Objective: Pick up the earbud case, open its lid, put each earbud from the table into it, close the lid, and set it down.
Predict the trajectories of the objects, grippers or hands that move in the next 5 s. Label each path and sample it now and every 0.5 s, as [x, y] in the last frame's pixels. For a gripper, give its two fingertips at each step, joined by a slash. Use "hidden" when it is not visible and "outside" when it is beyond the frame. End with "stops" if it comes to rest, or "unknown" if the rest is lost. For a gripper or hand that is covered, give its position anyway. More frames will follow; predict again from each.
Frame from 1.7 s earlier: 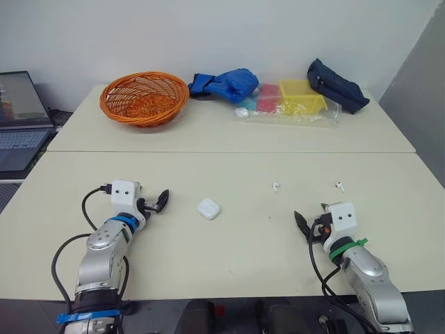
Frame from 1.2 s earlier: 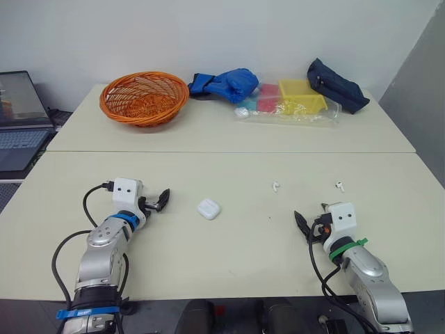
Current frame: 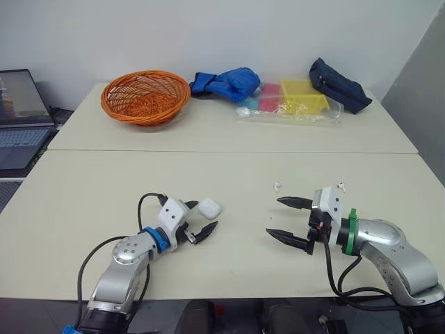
white earbud case: [209, 209] [203, 202] [196, 195] [207, 184] [230, 169] [249, 157] [253, 159] [257, 161] [259, 177] [251, 179] [243, 180]
left gripper: [199, 202]/[218, 221] [194, 195]/[210, 214] [189, 188]/[202, 206] [202, 174]/[210, 195] [228, 157]/[229, 180] [248, 142]/[245, 170] [247, 141]/[244, 173] [246, 140]/[243, 176] [241, 143]/[237, 178] [244, 157]/[239, 186] [246, 169]/[240, 193]
right gripper: [266, 229]/[277, 200] [266, 229]/[276, 200] [266, 230]/[276, 200] [258, 214]/[269, 190] [245, 187]/[256, 173] [235, 166]/[247, 159] [241, 167]/[252, 160] [247, 168]/[256, 161] [252, 183]/[261, 174] [245, 185]/[254, 174] [239, 186]/[248, 174]

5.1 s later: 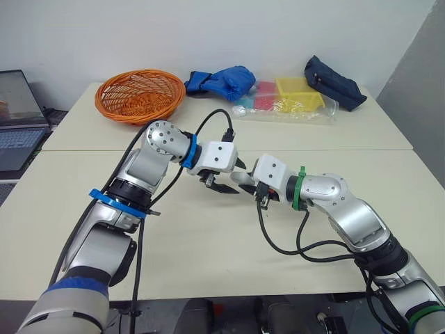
white earbud case: [243, 180] [243, 182] [243, 181] [244, 181] [245, 180] [245, 176] [243, 169] [246, 175] [247, 178] stops
left gripper: [247, 169]/[240, 193] [248, 167]/[242, 191] [244, 174]/[242, 186] [244, 174]/[242, 186] [245, 173]/[243, 186] [243, 170]/[244, 182] [241, 165]/[245, 176] [244, 170]/[249, 182] [245, 173]/[249, 185] stops
right gripper: [238, 185]/[247, 173] [239, 189]/[248, 176] [240, 187]/[248, 175] [239, 191]/[247, 173] [238, 194]/[246, 171] [245, 190]/[256, 163] [260, 176]/[276, 145] [250, 170]/[267, 138] [252, 172]/[268, 140] [250, 180]/[264, 147] [252, 175]/[267, 142]

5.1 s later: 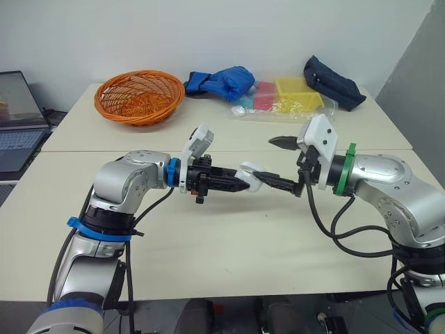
white earbud case: [250, 177] [250, 171] [253, 167] [257, 169] [260, 170] [261, 172] [255, 176] [250, 180] [248, 186] stops
white earbud: hidden hidden [340, 186] [340, 186] [340, 186] [343, 195] [350, 217] [357, 239] [396, 248] [406, 254] [408, 255]
left gripper: [245, 173]/[250, 186] [247, 168]/[251, 181] [249, 166]/[253, 178] [253, 168]/[258, 179] [257, 169]/[262, 181] [257, 172]/[262, 183] [252, 176]/[257, 188] [247, 180]/[251, 192] [245, 185]/[250, 197] stops
right gripper: [252, 173]/[268, 141] [278, 165]/[294, 139] [298, 164]/[313, 144] [310, 172]/[323, 158] [323, 180]/[333, 172] [334, 194]/[341, 190] [343, 219]/[346, 213] [353, 244]/[352, 236] [393, 253]/[391, 244] [403, 260]/[399, 247] [407, 267]/[400, 246]

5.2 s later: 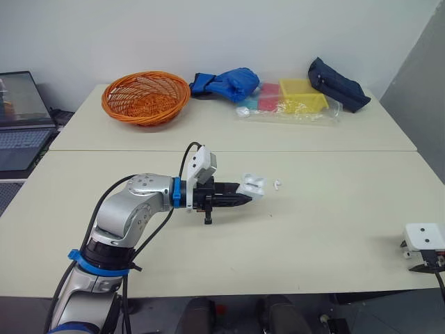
white earbud case: [251, 187] [252, 189] [252, 189] [251, 189] [251, 189] [256, 174] [267, 144] [271, 134] stops
white earbud: [410, 255] [407, 253] [407, 253] [388, 240] [369, 228] [334, 178] [294, 116] [285, 121] [281, 126] [280, 128] [279, 130]
left gripper: [248, 187]/[252, 199] [249, 189]/[253, 200] [249, 189]/[253, 201] [249, 189]/[253, 201] [249, 188]/[253, 200] [254, 173]/[259, 184] [264, 145]/[271, 155] [268, 135]/[275, 145] stops
right gripper: [408, 270]/[400, 246] [405, 266]/[398, 246] [405, 262]/[398, 244] [386, 248]/[381, 233] [367, 234]/[364, 222] [332, 178]/[334, 170] [293, 107]/[300, 104] [283, 113]/[290, 110] [279, 120]/[287, 117] [279, 123]/[286, 120] [278, 126]/[285, 122]

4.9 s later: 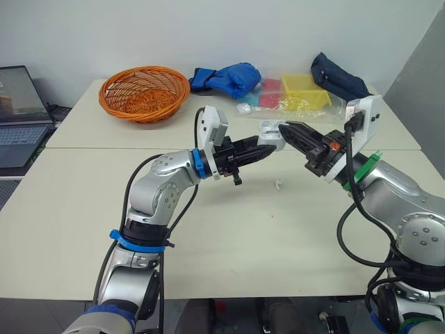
white earbud case: [272, 136] [272, 135] [272, 134] [269, 132] [255, 132] [240, 129] [242, 129] [245, 130] [246, 132] [247, 136] [248, 140]
white earbud: [280, 129] [279, 130] [278, 130] [276, 129] [263, 128] [247, 127] [250, 126] [253, 127] [254, 130] [255, 134] [256, 138]
white earbud: [277, 186] [277, 186] [277, 186] [277, 186] [277, 186] [277, 186] [277, 186] [283, 191] [303, 205] [332, 223] [360, 241]
left gripper: [269, 137]/[277, 147] [269, 137]/[277, 147] [269, 135]/[276, 145] [265, 134]/[273, 144] [252, 133]/[259, 143] [237, 130]/[245, 141] [239, 130]/[247, 140] [241, 130]/[249, 141] [243, 133]/[251, 143] [244, 137]/[252, 147] [246, 141]/[253, 151]
right gripper: [278, 125]/[285, 122] [277, 128]/[284, 124] [274, 131]/[284, 125] [271, 132]/[292, 117] [273, 146]/[299, 128] [270, 176]/[292, 166] [268, 182]/[282, 176] [277, 188]/[284, 184] [298, 209]/[303, 201] [325, 230]/[330, 218] [353, 250]/[356, 234]

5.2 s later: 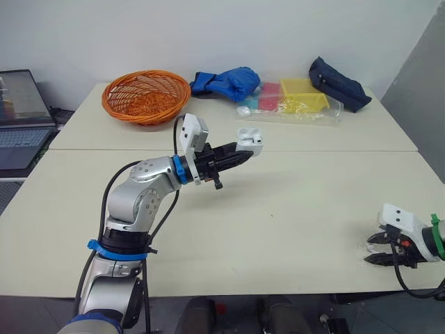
white earbud case: [249, 142] [249, 141] [250, 141] [250, 141] [250, 142] [249, 143] [249, 144] [249, 145] [249, 145] [255, 132] [259, 122]
white earbud: [257, 140] [257, 139] [257, 139] [257, 139] [257, 140] [257, 141] [257, 142] [257, 143] [257, 143] [262, 129] [266, 118]
white earbud: [372, 248] [371, 247] [381, 252] [398, 262] [404, 263] [405, 263] [404, 262] [402, 261] [400, 261] [337, 175] [287, 106]
left gripper: [246, 143]/[254, 152] [246, 142]/[254, 152] [247, 142]/[254, 152] [247, 142]/[254, 152] [247, 142]/[254, 152] [246, 143]/[254, 153] [246, 144]/[254, 155] [246, 145]/[254, 155] [246, 145]/[254, 155] [252, 133]/[260, 142] [257, 124]/[266, 132]
right gripper: [364, 259]/[366, 241] [363, 253]/[366, 240] [375, 255]/[375, 247] [394, 269]/[391, 254] [402, 277]/[397, 248] [403, 276]/[399, 249] [400, 272]/[398, 251] [398, 270]/[396, 253] [395, 266]/[394, 257] [335, 172]/[338, 166] [286, 97]/[294, 93]

